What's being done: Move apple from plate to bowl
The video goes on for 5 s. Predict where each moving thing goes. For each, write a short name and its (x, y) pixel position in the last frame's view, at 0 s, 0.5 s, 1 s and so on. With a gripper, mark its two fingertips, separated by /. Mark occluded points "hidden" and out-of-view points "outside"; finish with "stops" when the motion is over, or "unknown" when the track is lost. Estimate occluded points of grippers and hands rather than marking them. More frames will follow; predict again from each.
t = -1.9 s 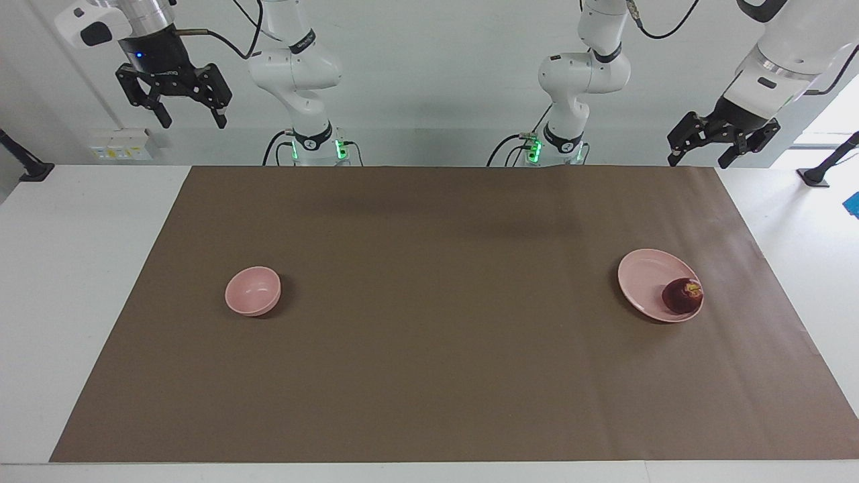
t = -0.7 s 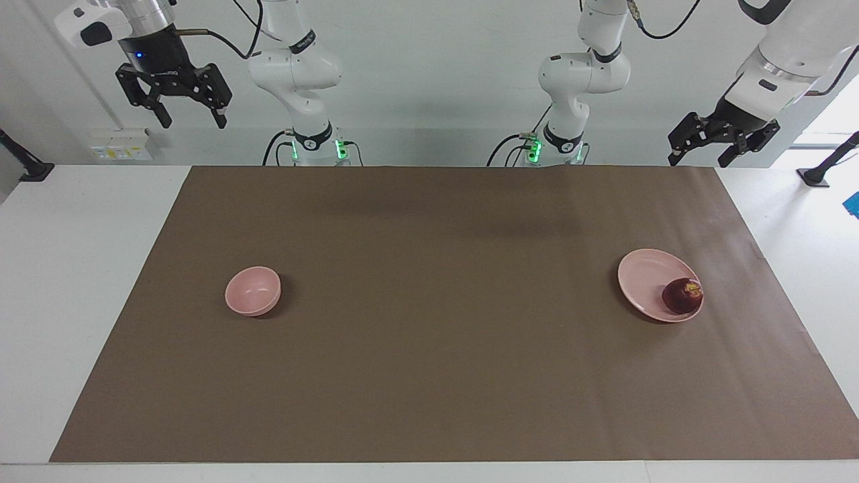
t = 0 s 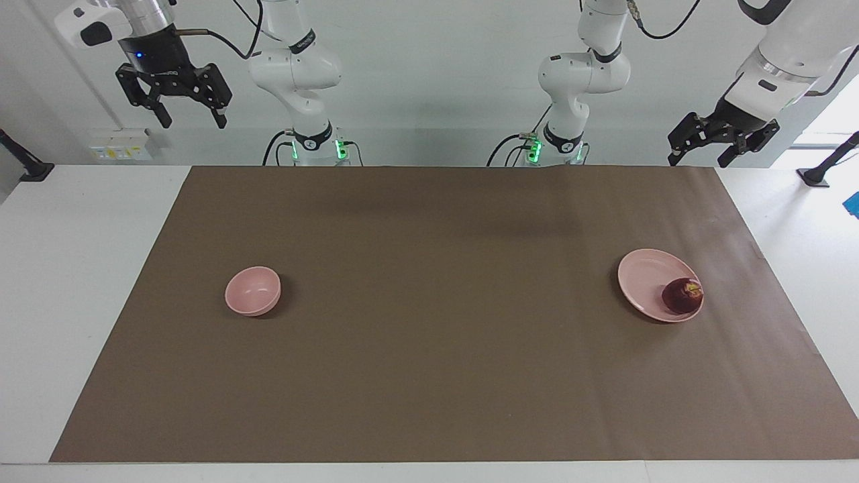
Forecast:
robot's left gripper: (675, 162)/(721, 163) (671, 166)/(717, 167) (673, 183)/(718, 184) (679, 210)/(721, 208) (687, 233)/(728, 230) (677, 268)/(716, 265) (679, 291)/(716, 288) (672, 295)/(708, 292) (662, 302)/(697, 300) (666, 303)/(694, 300) (665, 292)/(694, 290)
robot's right gripper: (170, 124)/(221, 125) (170, 124)/(221, 125) (170, 124)/(221, 125) (170, 124)/(221, 125) (170, 123)/(221, 124) (180, 127)/(230, 126) (191, 137)/(241, 135) (191, 137)/(242, 135) (192, 138)/(242, 136) (192, 138)/(242, 136) (201, 143)/(249, 139)

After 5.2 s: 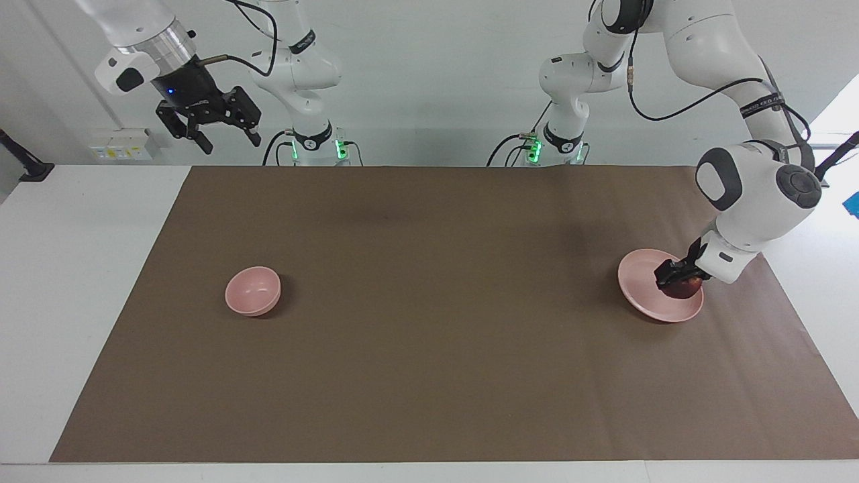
red apple: (680, 282) (677, 269) (640, 246) (579, 221) (565, 215) (532, 203) (498, 192) (451, 183) (396, 181) (383, 175) (367, 171)
robot's left gripper: (661, 288)/(691, 285) (652, 265)/(683, 262) (596, 245)/(627, 242) (560, 228)/(584, 223) (547, 224)/(566, 213) (506, 210)/(524, 195) (454, 193)/(473, 181) (401, 194)/(417, 183) (381, 191)/(393, 175) (360, 181)/(373, 164) (352, 178)/(364, 162)
robot's right gripper: (213, 151)/(257, 144) (254, 175)/(291, 160) (289, 206)/(318, 182) (297, 213)/(324, 187) (308, 212)/(334, 182) (326, 203)/(347, 170) (336, 191)/(354, 158) (359, 181)/(373, 150) (359, 191)/(373, 162) (365, 199)/(381, 171) (366, 193)/(381, 165)

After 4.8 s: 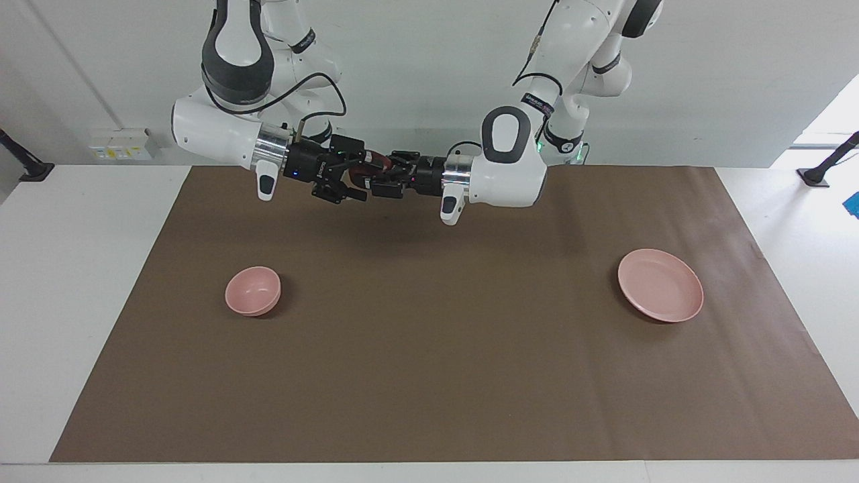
red apple: (369, 172) (364, 169) (364, 169) (363, 169) (361, 170) (310, 196) (270, 221) (251, 244) (246, 273) (247, 291) (249, 294)
robot's left gripper: (354, 178)/(366, 162) (349, 177)/(361, 160) (349, 178)/(361, 161) (349, 179)/(363, 159) (358, 186)/(373, 165) (394, 208)/(411, 188) (452, 238)/(471, 219) (517, 262)/(532, 241) (567, 267)/(579, 244) (597, 246)/(616, 225) (629, 209)/(664, 199)
robot's right gripper: (367, 196)/(382, 167) (363, 192)/(378, 164) (365, 190)/(378, 168) (365, 191)/(377, 169) (358, 196)/(372, 175) (314, 215)/(334, 196) (247, 244)/(276, 231) (229, 273)/(262, 263) (226, 295)/(259, 286) (227, 305)/(260, 296) (231, 306)/(263, 298)

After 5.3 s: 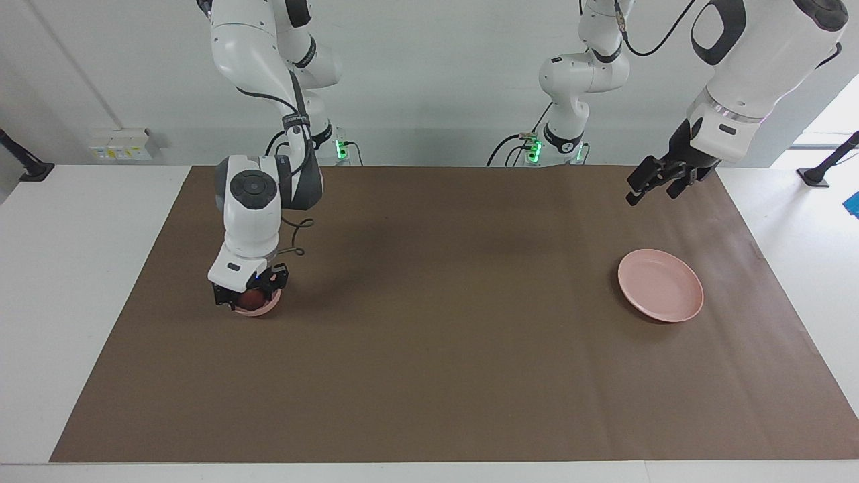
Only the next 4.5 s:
robot's left gripper: (644, 192)/(687, 192) (656, 183)/(702, 186) (653, 178)/(698, 179) stops
robot's right gripper: (233, 304)/(265, 296) (232, 302)/(263, 295) (235, 301)/(266, 294) (232, 301)/(264, 293) (227, 301)/(268, 292) (234, 299)/(276, 291) (221, 245)/(267, 242) (186, 160)/(235, 159) (165, 150)/(213, 149) (163, 141)/(213, 140)

